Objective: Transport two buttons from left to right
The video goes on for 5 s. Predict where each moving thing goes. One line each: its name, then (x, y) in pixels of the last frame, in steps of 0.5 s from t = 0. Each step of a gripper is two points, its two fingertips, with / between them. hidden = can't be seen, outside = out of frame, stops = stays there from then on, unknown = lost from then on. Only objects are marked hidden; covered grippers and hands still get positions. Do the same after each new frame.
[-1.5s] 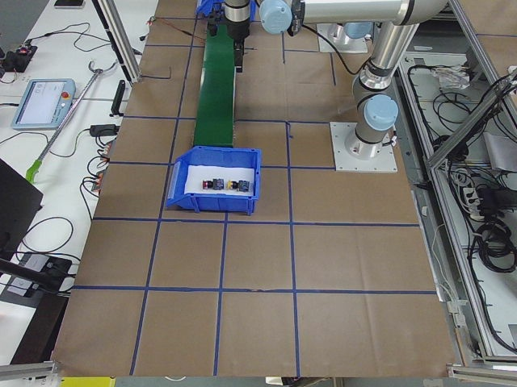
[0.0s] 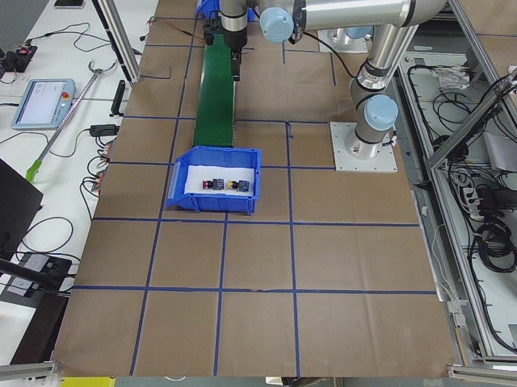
yellow push button: (238, 185) (238, 185) (238, 185) (238, 185) (238, 185) (238, 185) (238, 185) (234, 176) (230, 168) (224, 153) (217, 128)
robot's left gripper: (237, 81)/(238, 64) (232, 125)/(236, 104) (230, 167)/(234, 144) (228, 183)/(232, 161) (232, 189)/(236, 168) (234, 194)/(237, 174) (234, 194)/(237, 176) (235, 189)/(236, 181) (228, 178)/(229, 169) (216, 160)/(218, 151) (206, 123)/(207, 115)

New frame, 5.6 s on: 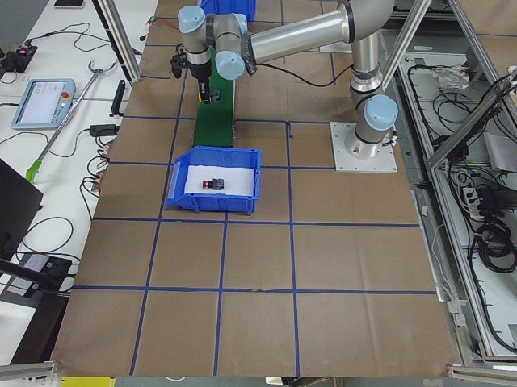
yellow push button: (209, 96) (212, 104) (214, 110) (214, 111) (214, 111) (215, 107) (215, 103) (216, 99) (216, 96) (216, 93) (216, 89)
robot's left gripper: (208, 103)/(208, 96) (214, 107)/(214, 100) (212, 118)/(213, 111) (210, 119)/(211, 108) (206, 102)/(208, 85) (207, 98)/(208, 80) (206, 129)/(208, 109) (210, 155)/(213, 133) (212, 173)/(215, 152) (211, 186)/(213, 166) (210, 192)/(213, 172)

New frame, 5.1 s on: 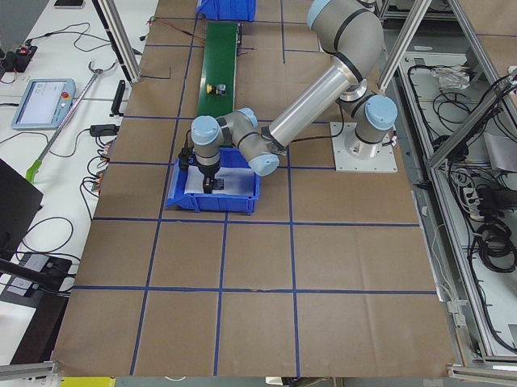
yellow push button: (216, 89) (216, 86) (217, 84) hidden hidden hidden (217, 73) hidden hidden hidden hidden
red push button: (213, 185) (213, 184) (211, 179) (208, 163) (205, 143) (206, 114) (207, 100) (209, 110) (211, 119) stops
robot's left gripper: (210, 193)/(213, 173) (211, 193)/(213, 177) (209, 187)/(211, 178) (207, 173)/(208, 164) (198, 143)/(201, 134) (199, 105)/(202, 97) (208, 107)/(210, 100) (209, 122)/(211, 115) (210, 126)/(212, 119) (210, 129)/(212, 121) (205, 124)/(209, 108)

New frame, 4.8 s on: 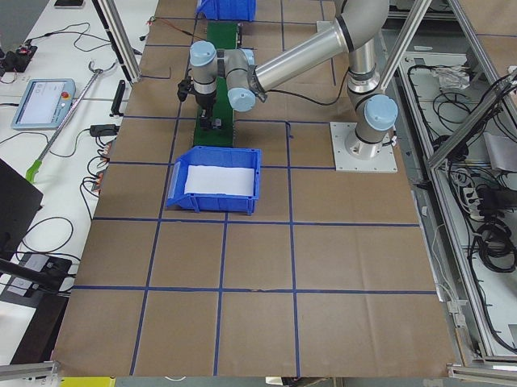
yellow push button: hidden hidden (219, 56) (219, 53) (219, 50) (219, 47) (220, 44) (220, 41) (220, 39) hidden hidden
red push button: (212, 123) (212, 120) (213, 117) (213, 113) (213, 109) (213, 105) (213, 101) (214, 97) (214, 94) (214, 90) (215, 86)
robot's left gripper: (207, 129)/(210, 117) (206, 111)/(211, 94) (221, 78)/(223, 61) (239, 71)/(241, 54) stops
robot's right gripper: outside outside outside (235, 3)/outside (221, 15)/(223, 5) (211, 21)/(214, 10) (214, 31)/(216, 20) (219, 41)/(221, 31) (224, 44)/(226, 36) (222, 34)/(223, 30) outside

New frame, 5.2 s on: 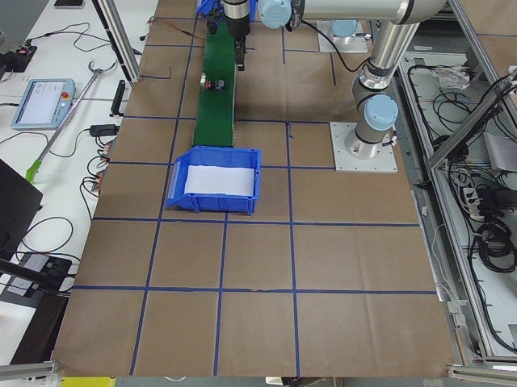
red push button: (215, 85) (215, 81) (216, 78) (216, 74) (217, 71) (217, 68) (217, 64) (217, 61) (218, 58) (218, 55) (218, 52)
robot's right gripper: outside outside outside (242, 0)/outside (244, 3)/outside (243, 2)/outside outside outside outside outside (222, 14)/(224, 0)

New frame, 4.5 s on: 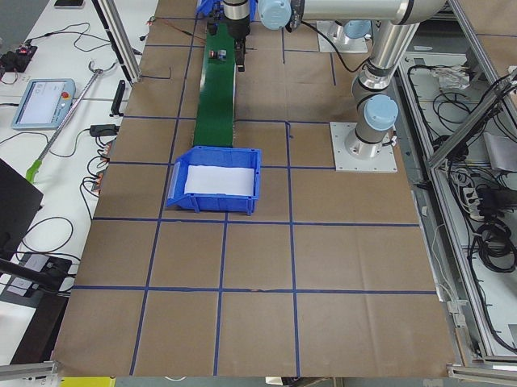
red push button: (218, 55) (218, 52) (218, 48) (218, 45) (219, 43) hidden hidden hidden hidden hidden hidden
robot's right gripper: outside (222, 14)/(224, 0) (221, 31)/(224, 19) (219, 38)/(221, 27) (218, 45)/(221, 35) (223, 45)/(225, 38) (224, 26)/(225, 22) outside outside outside (221, 1)/outside

